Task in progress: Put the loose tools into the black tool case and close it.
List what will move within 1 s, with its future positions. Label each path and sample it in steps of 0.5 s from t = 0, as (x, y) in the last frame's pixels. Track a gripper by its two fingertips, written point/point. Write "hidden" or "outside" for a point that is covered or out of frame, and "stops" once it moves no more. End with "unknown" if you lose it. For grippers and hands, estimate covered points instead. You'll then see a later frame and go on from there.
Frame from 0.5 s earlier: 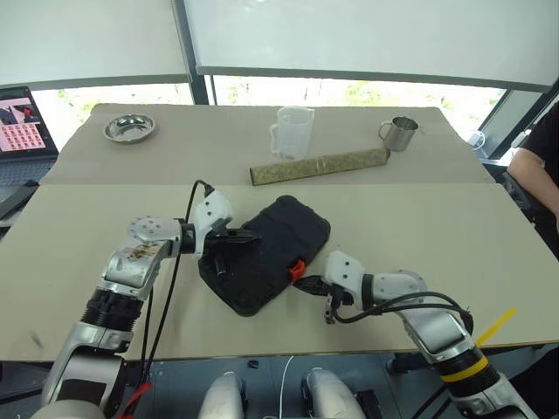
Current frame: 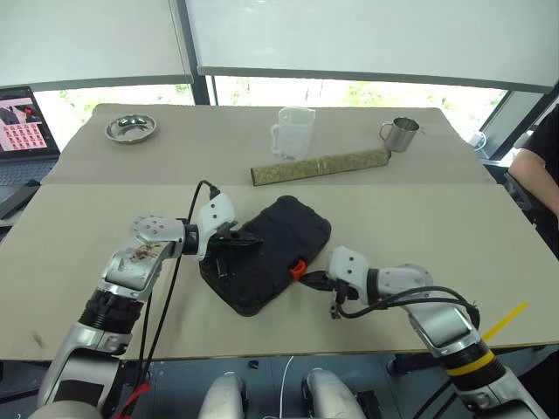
left gripper: (262, 239)/(263, 243) (260, 239)/(261, 243) (247, 241)/(251, 250)
right gripper: (299, 278)/(298, 280) (296, 276)/(295, 278) (321, 258)/(314, 273)

